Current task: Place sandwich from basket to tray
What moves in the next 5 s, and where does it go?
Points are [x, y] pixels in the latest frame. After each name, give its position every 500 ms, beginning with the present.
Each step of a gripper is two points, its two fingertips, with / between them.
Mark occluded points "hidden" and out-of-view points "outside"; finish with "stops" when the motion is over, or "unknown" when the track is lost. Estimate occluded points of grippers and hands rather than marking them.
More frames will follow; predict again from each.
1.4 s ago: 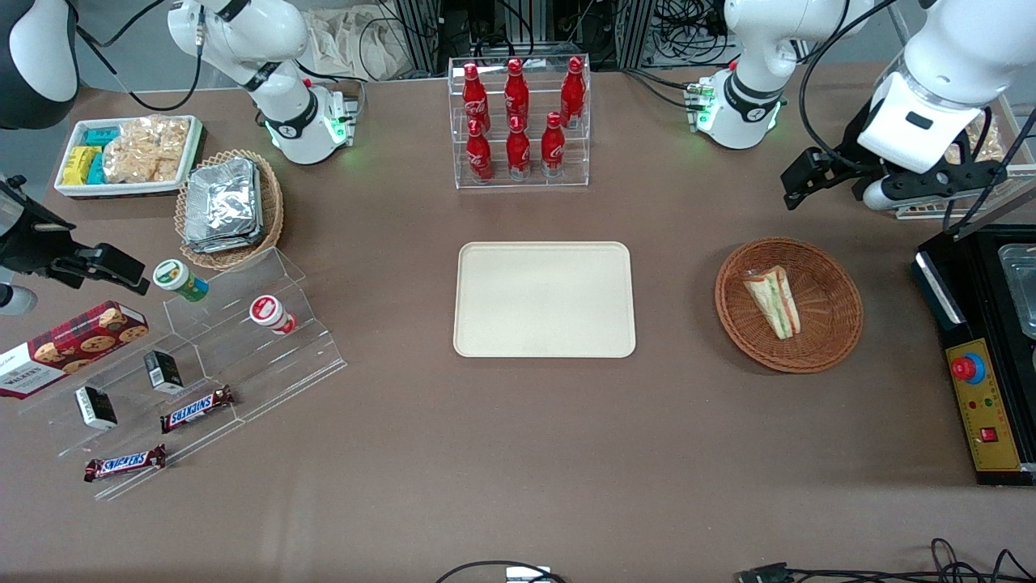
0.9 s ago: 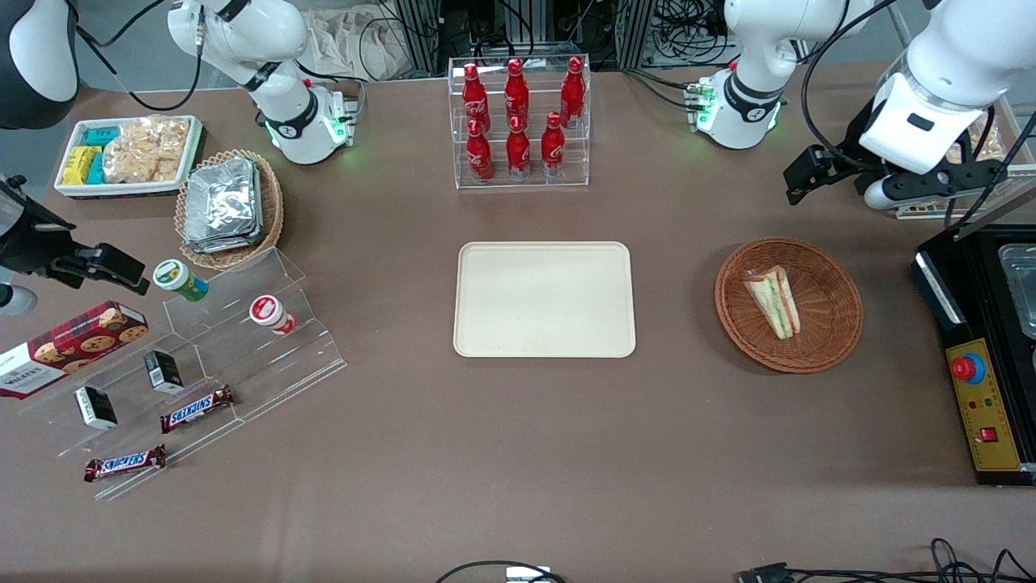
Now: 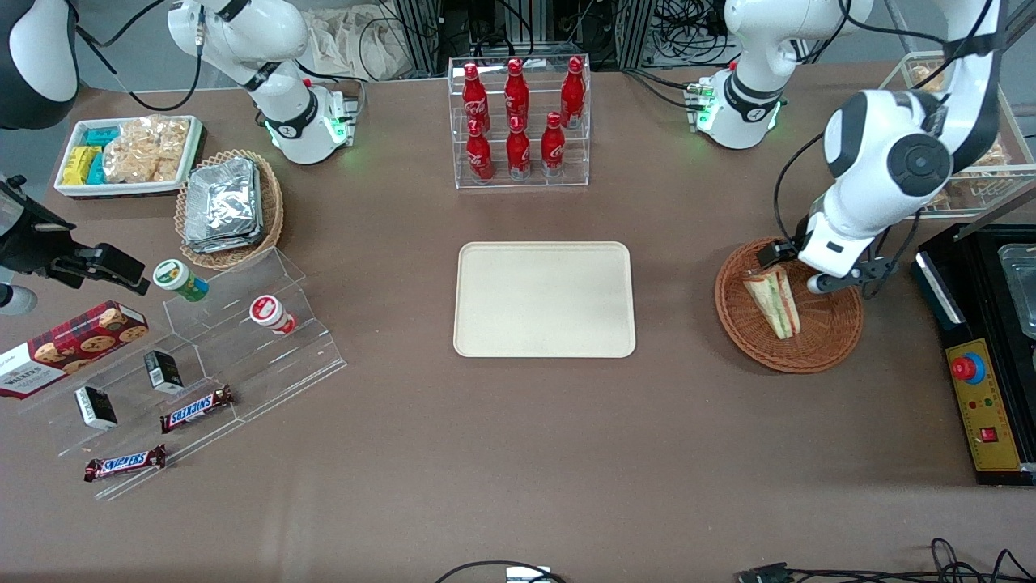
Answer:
wrapped triangular sandwich: [774, 301] [776, 302] [778, 303] [804, 282] [833, 236] [799, 225] [684, 214] [630, 266] [618, 282] [608, 294] [601, 303]
gripper: [767, 264]/[813, 251] [759, 282]/[801, 270] [766, 290]/[788, 283] [791, 271]/[805, 267] [830, 209]/[842, 207] [791, 201]/[804, 200] [673, 180]/[686, 180] [622, 240]/[632, 241] [612, 282]/[621, 282] [601, 285]/[609, 285] [593, 284]/[625, 286]

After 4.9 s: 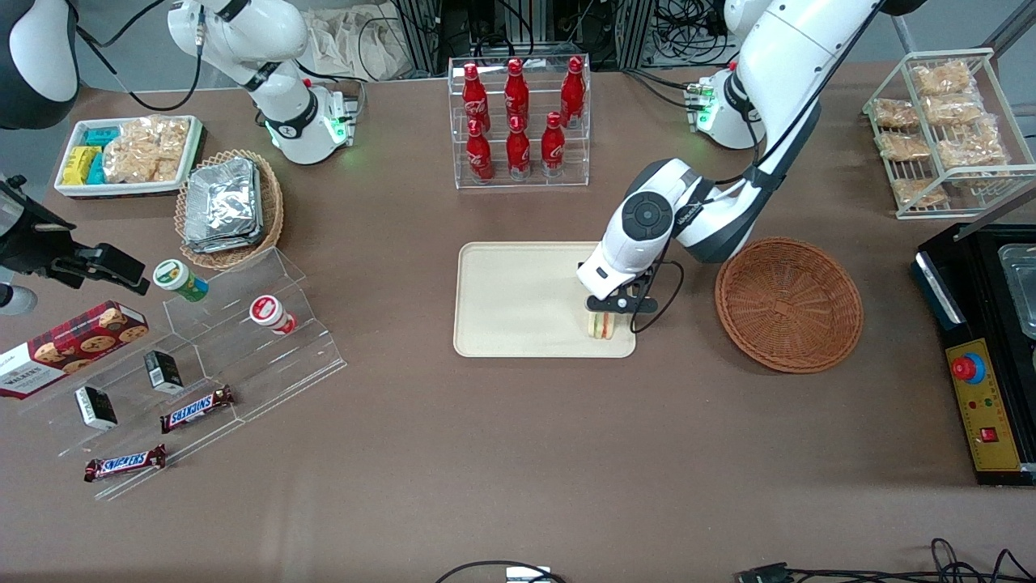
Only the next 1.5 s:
gripper: [594, 286]/[620, 287] [605, 275]/[654, 273] [690, 228]/[755, 221] [837, 223]/[904, 216]

